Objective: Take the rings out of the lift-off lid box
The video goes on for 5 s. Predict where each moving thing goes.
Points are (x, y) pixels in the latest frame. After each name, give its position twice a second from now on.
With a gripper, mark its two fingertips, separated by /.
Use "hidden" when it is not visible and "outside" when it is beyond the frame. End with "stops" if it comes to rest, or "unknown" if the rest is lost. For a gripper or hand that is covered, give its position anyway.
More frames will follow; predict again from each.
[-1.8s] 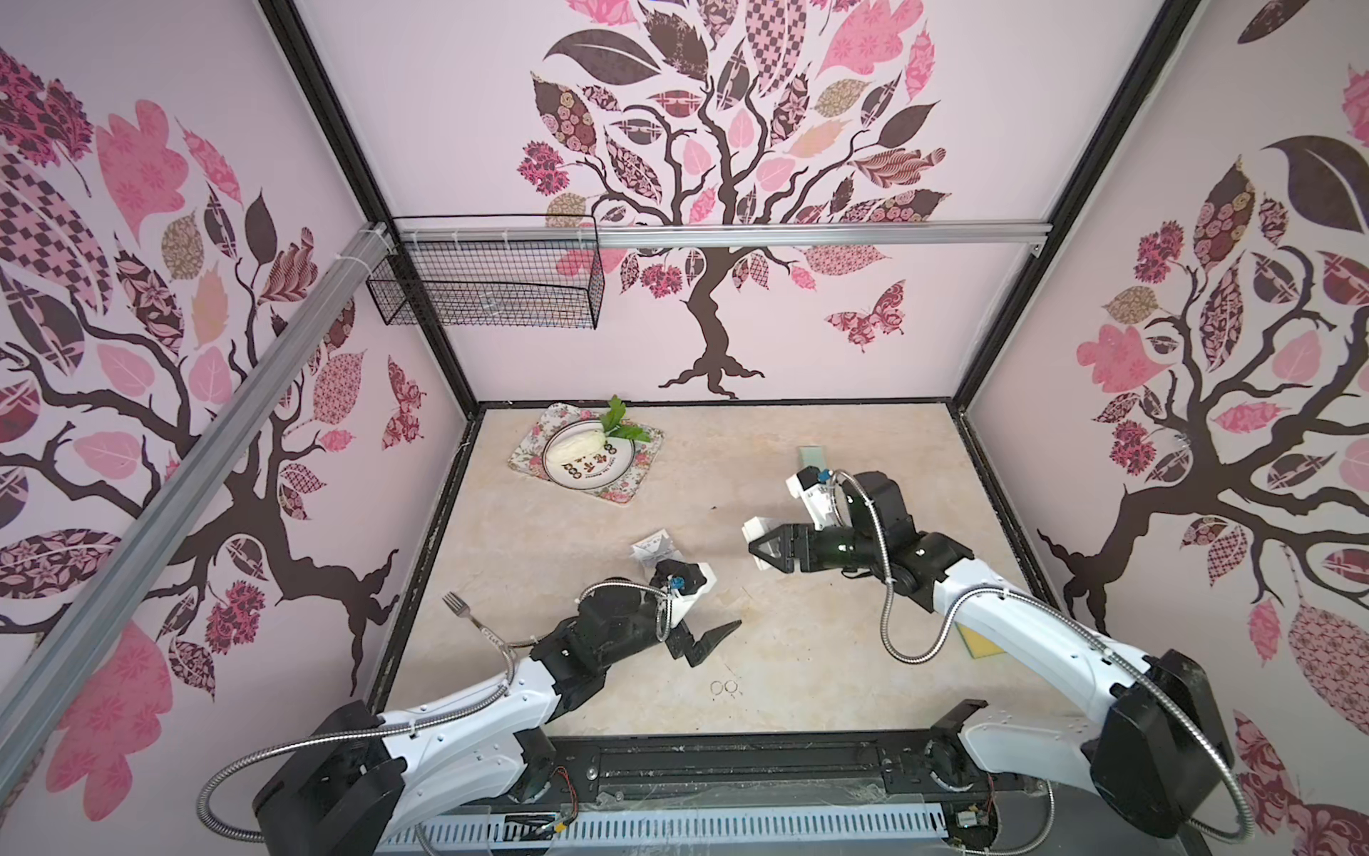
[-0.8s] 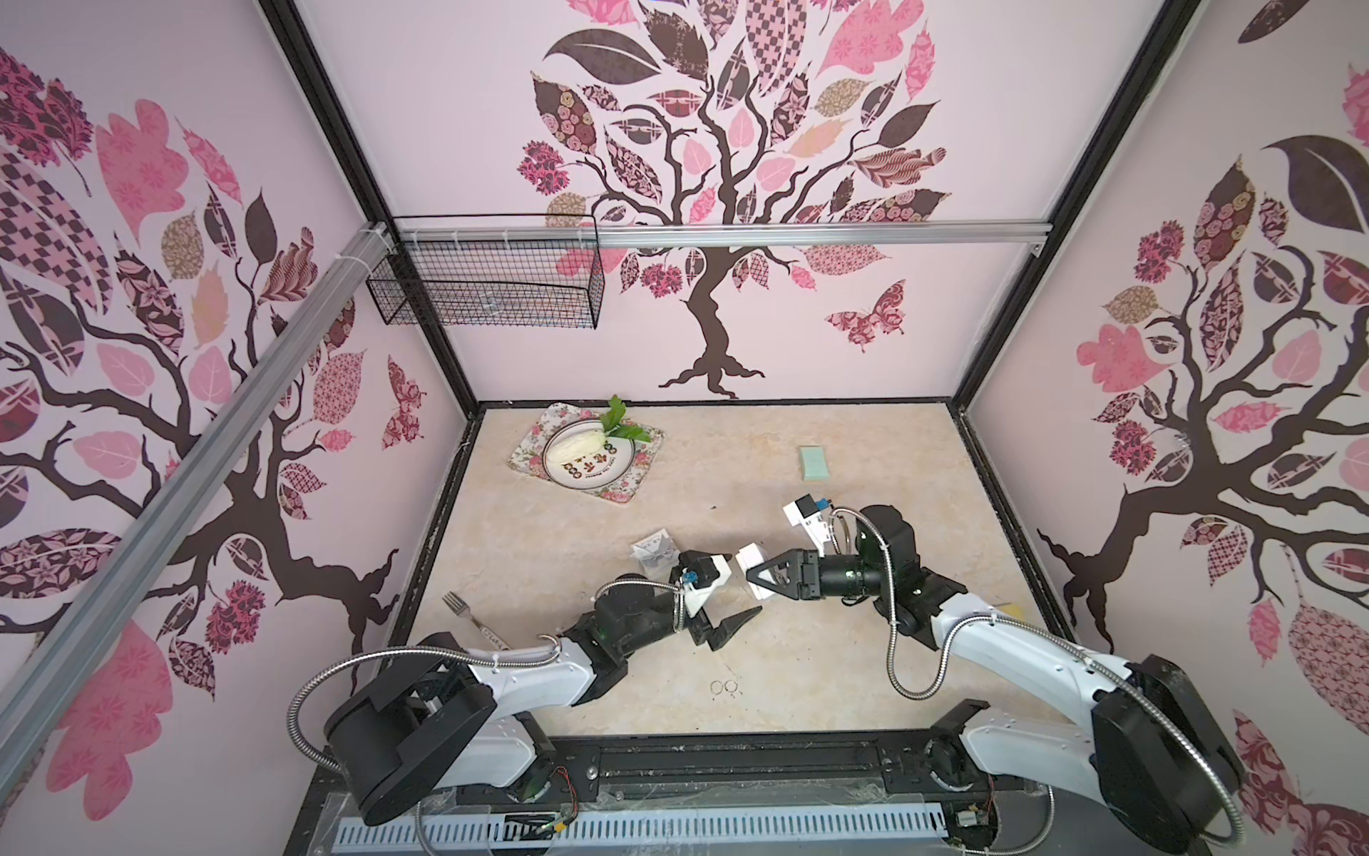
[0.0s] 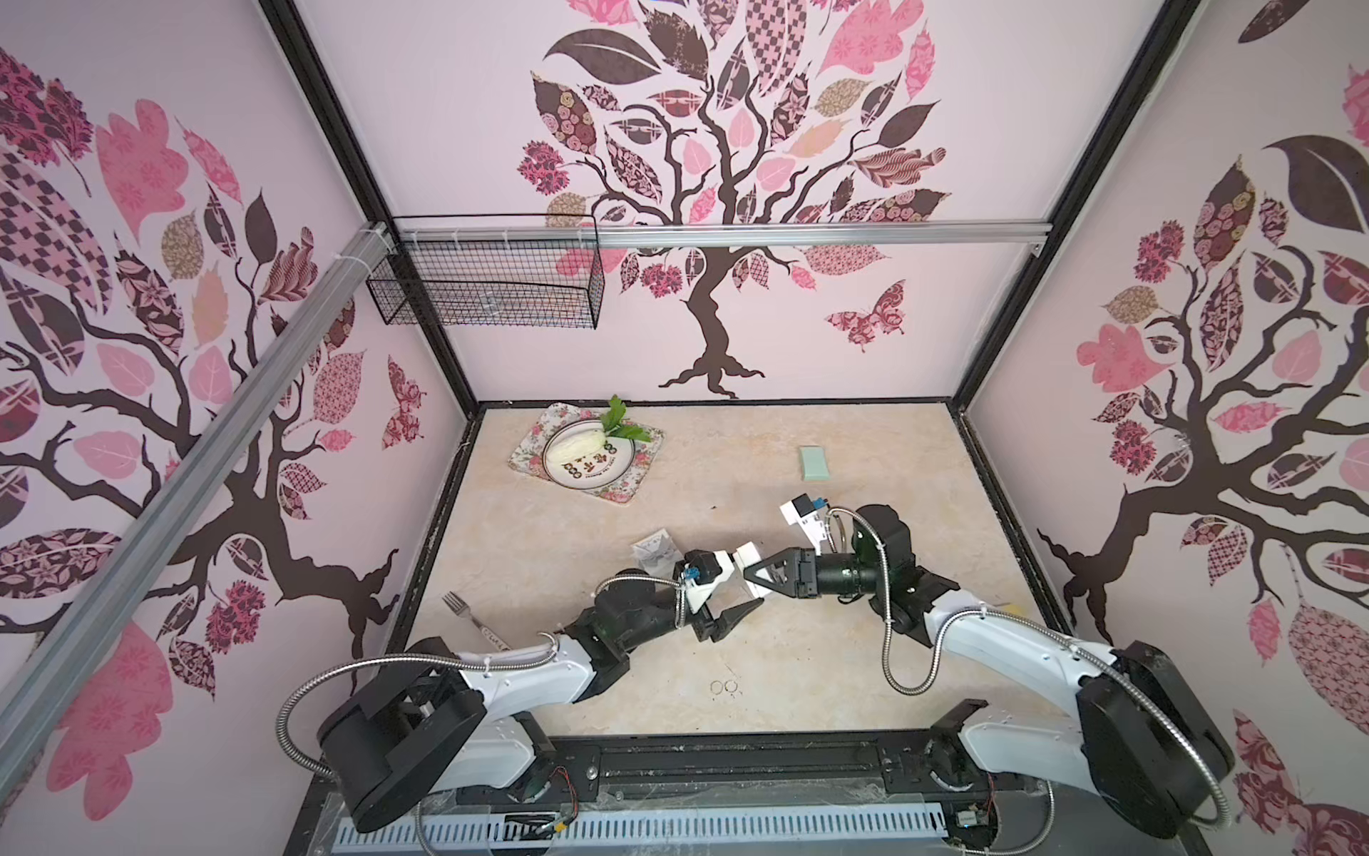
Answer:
white box lid with silver bow: (759, 567) (759, 567) (759, 567) (759, 565) (761, 564) (763, 560) (766, 556) (783, 546) (809, 538) (822, 552) (835, 566)
right gripper: (742, 574)/(757, 561) (742, 574)/(757, 561) (742, 574)/(757, 561) (744, 572)/(759, 559) (747, 567)/(761, 556) (751, 562)/(764, 552) (756, 558)/(769, 547) (774, 548)/(787, 537) (797, 539)/(809, 527) (805, 551)/(813, 532) (812, 562)/(816, 537)

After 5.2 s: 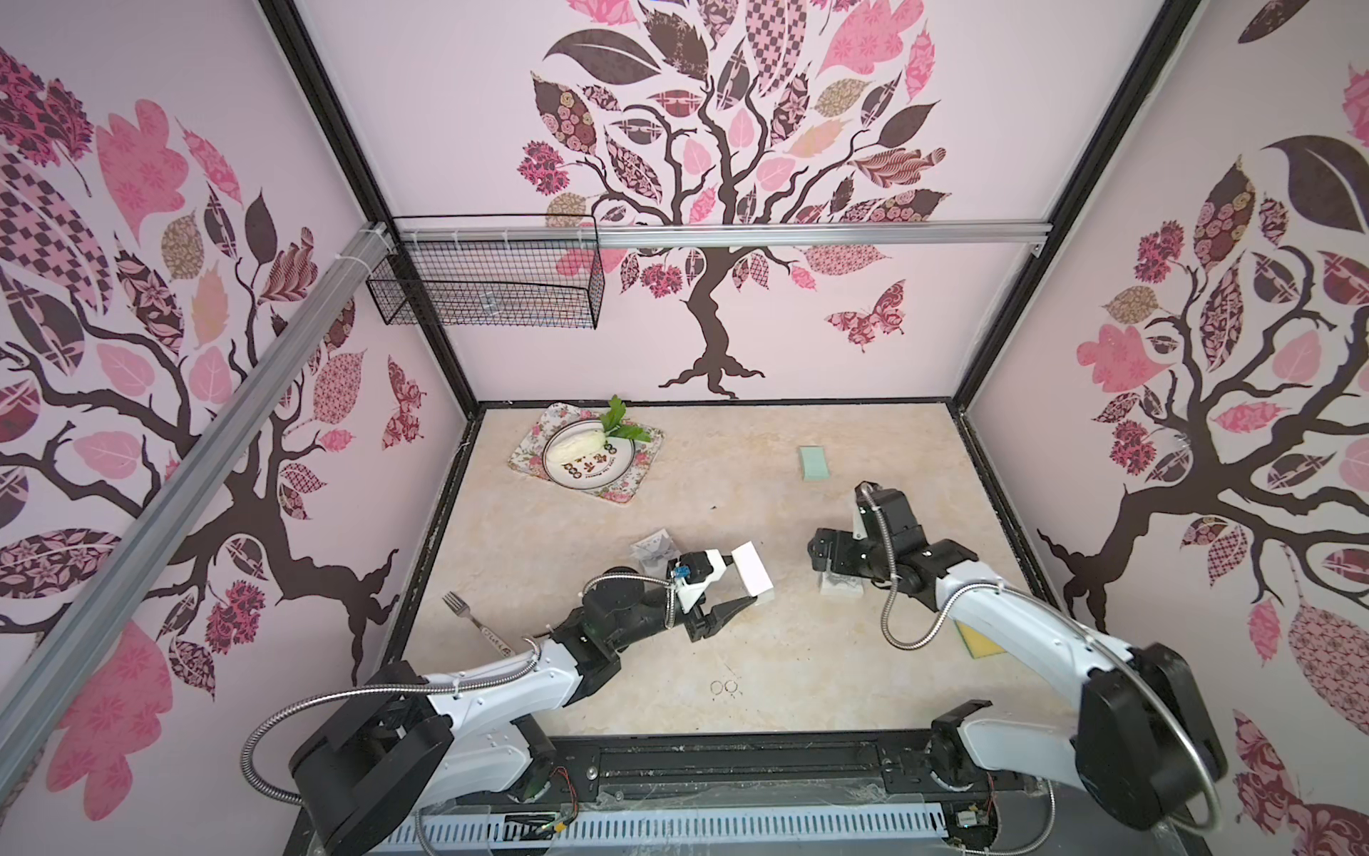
white box base with grey insert: (751, 569) (764, 543) (775, 522) (777, 523) (779, 529) (770, 555) (768, 580) stops
black ring: hidden hidden hidden hidden hidden (778, 559) (775, 582) (774, 591) stops
black ring: hidden hidden hidden hidden hidden (768, 559) (766, 582) stops
left gripper: (757, 597)/(734, 556) (767, 569)/(747, 529) (775, 545)/(758, 507) (778, 545)/(761, 504) (770, 548)/(747, 498) (715, 539)/(674, 503) (707, 571)/(674, 544) (715, 581)/(687, 562) (737, 575)/(711, 563) (759, 568)/(735, 565) (764, 586)/(751, 574)
right gripper: (815, 567)/(817, 539) (800, 546)/(808, 532) (788, 527)/(800, 528) (790, 523)/(798, 533) (793, 532)/(798, 536) (790, 566)/(788, 545) (782, 591)/(781, 562) (779, 602)/(779, 569) stops

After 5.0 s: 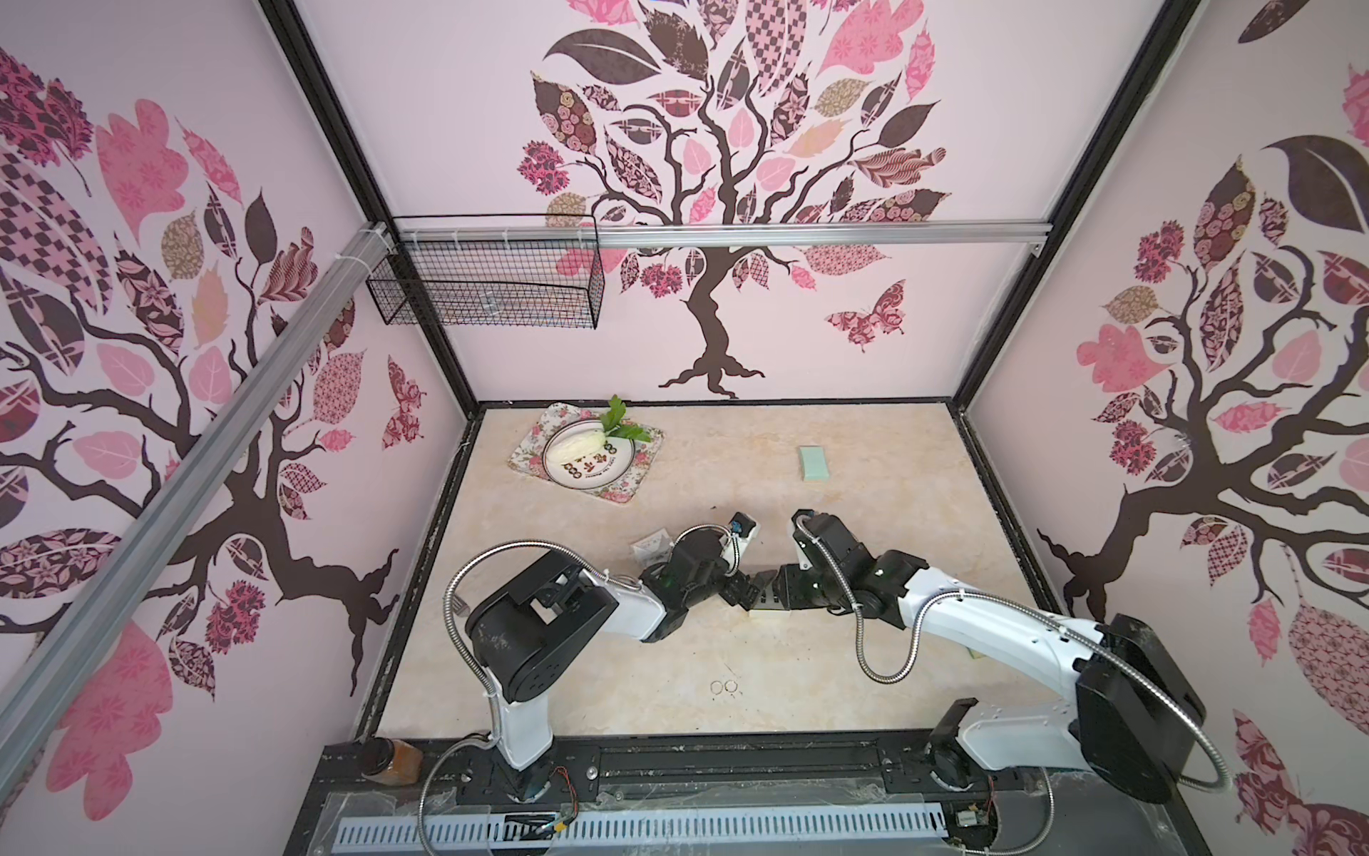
left gripper: (764, 586)/(751, 574) (766, 591)/(770, 565) (764, 595)/(768, 571) (764, 597)/(766, 573) (764, 597)/(768, 572) (764, 597)/(771, 571) stops

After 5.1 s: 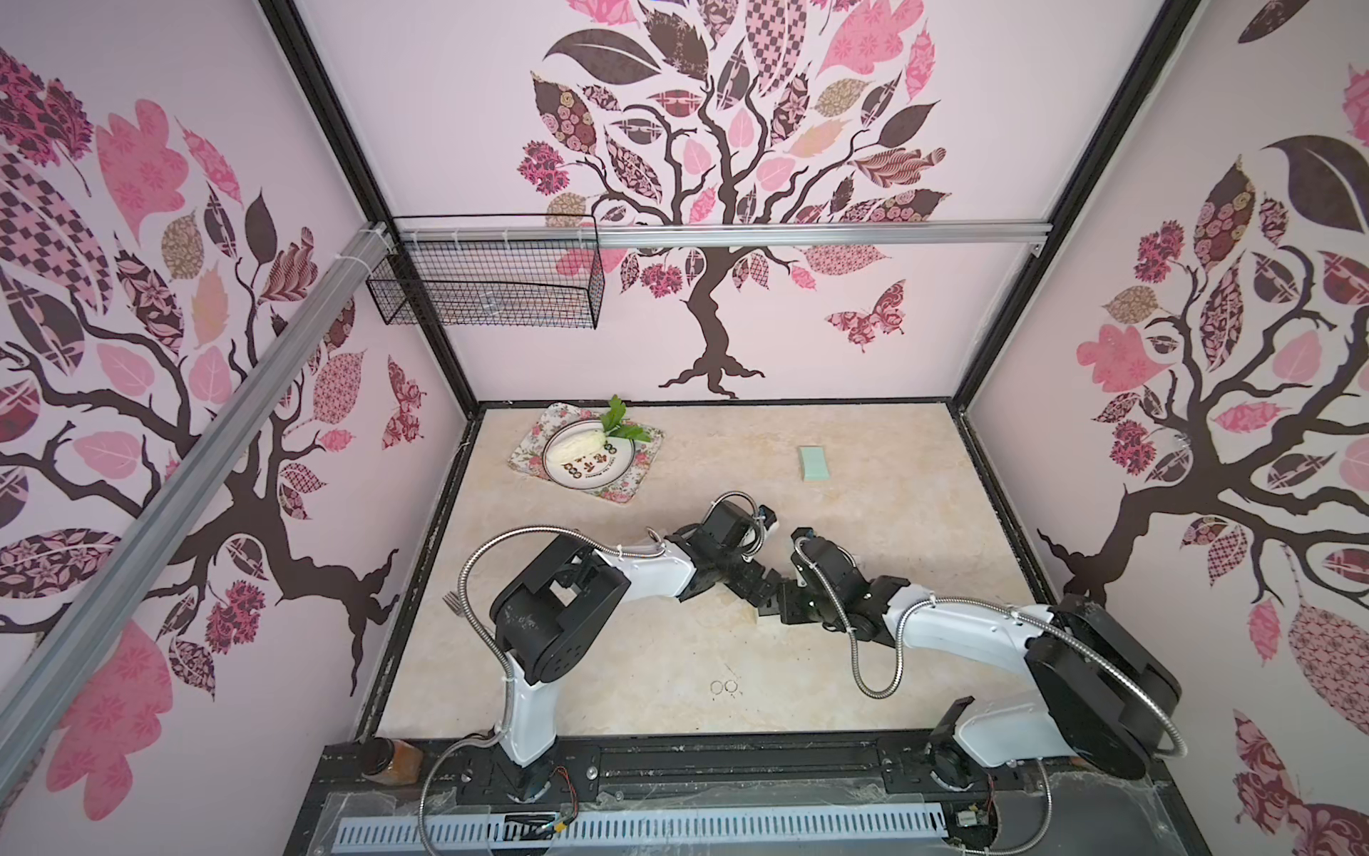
black ring: hidden hidden hidden hidden (777, 647) (760, 686) stops
left gripper: (770, 601)/(781, 576) (772, 603)/(783, 576) (770, 602)/(781, 575) (766, 600)/(779, 574) (753, 580)/(773, 555) (721, 603)/(740, 573) stops
right gripper: (783, 621)/(783, 584) (789, 618)/(785, 586) (793, 611)/(786, 586) (795, 601)/(787, 586) (774, 649)/(777, 643) (755, 688)/(760, 681) (747, 691)/(751, 685) (757, 684)/(747, 669) (767, 676)/(744, 653) (780, 659)/(751, 627) (790, 630)/(769, 600)

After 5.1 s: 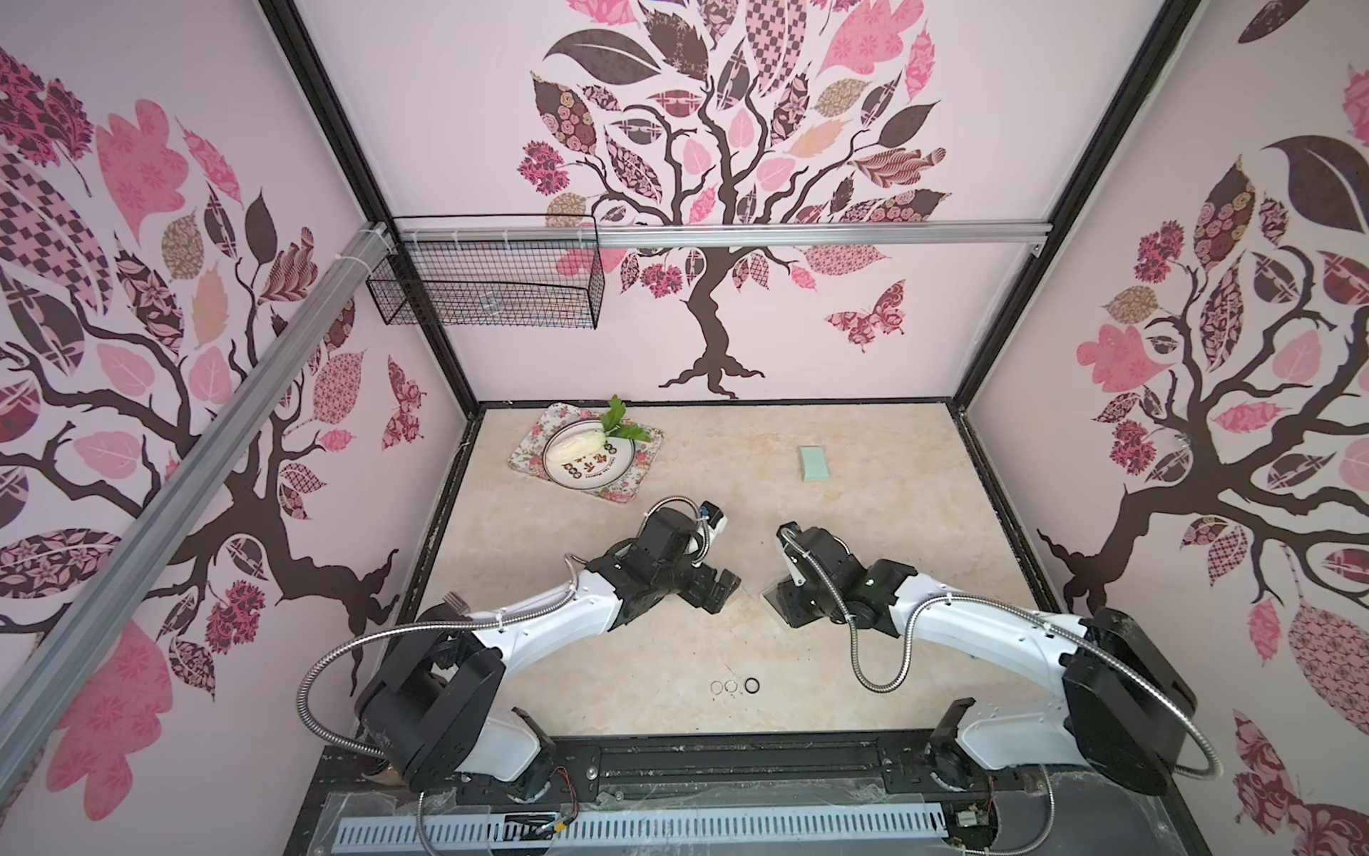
left gripper: (721, 608)/(740, 578) (721, 608)/(740, 578) (721, 608)/(740, 578) (723, 613)/(744, 584) (734, 616)/(753, 588) (744, 618)/(762, 588) (744, 620)/(763, 590) (744, 621)/(764, 592) (744, 621)/(764, 593) (738, 612)/(760, 583) (715, 615)/(741, 582)
right gripper: (791, 625)/(772, 595) (787, 631)/(770, 599) (783, 631)/(768, 599) (778, 631)/(765, 599) (776, 632)/(763, 600) (774, 633)/(762, 601) (781, 633)/(767, 601) (783, 630)/(768, 603) (778, 618)/(767, 601) (772, 640)/(771, 632) (773, 694)/(776, 687)

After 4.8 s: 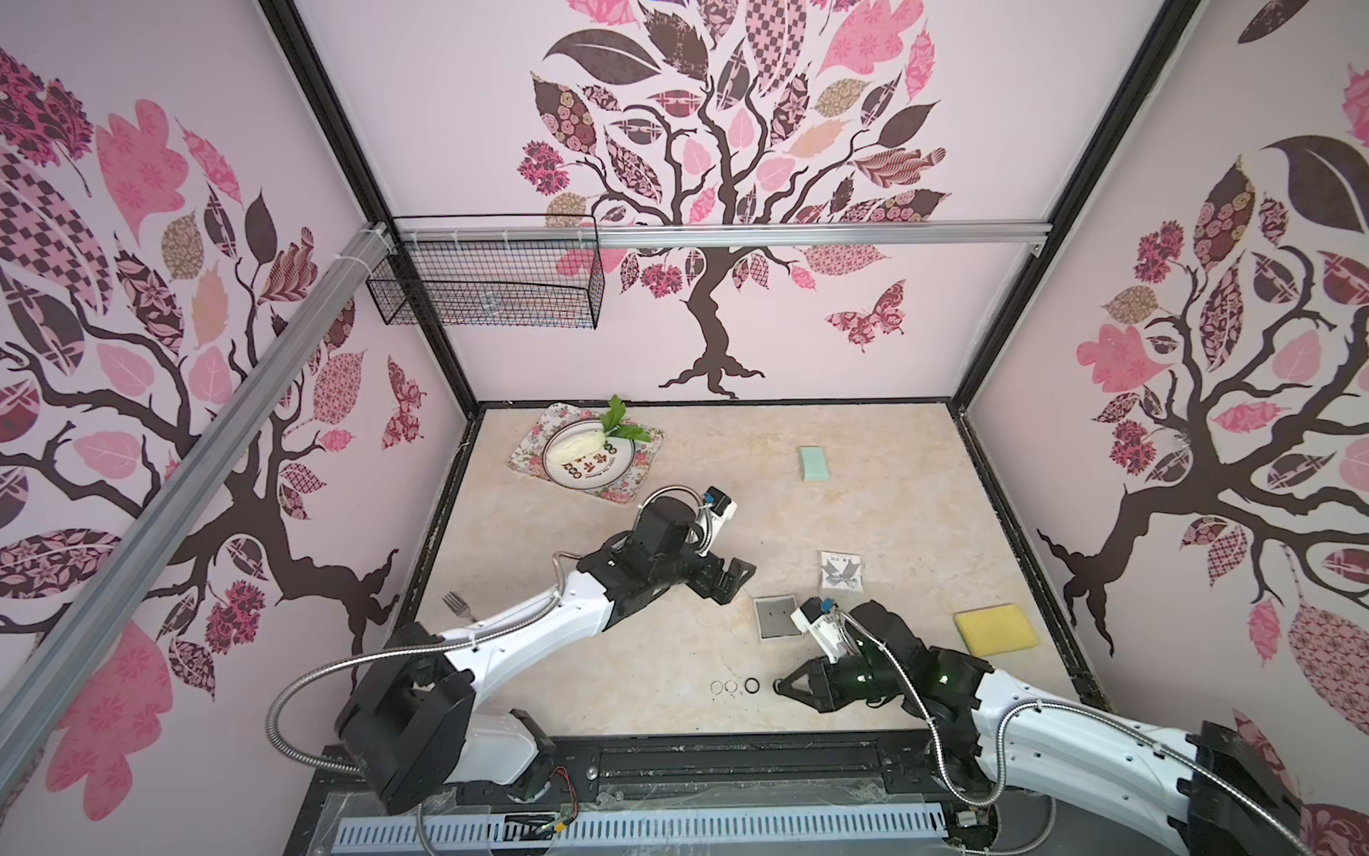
white box base with grey insert: (774, 618) (774, 618) (774, 618) (774, 618) (774, 618) (774, 618) (775, 612) (779, 581) (783, 550) (772, 554) (772, 554)
left gripper: (729, 599)/(755, 567) (693, 640)/(719, 603) stops
right gripper: (774, 691)/(779, 685) (770, 698)/(772, 691) (764, 691)/(768, 683) (772, 693)/(764, 681) (794, 677)/(767, 649) (796, 641)/(787, 607) (793, 629)/(789, 593) (790, 598)/(787, 562) (787, 567)/(785, 531) (783, 562)/(781, 527) (791, 541)/(789, 505)

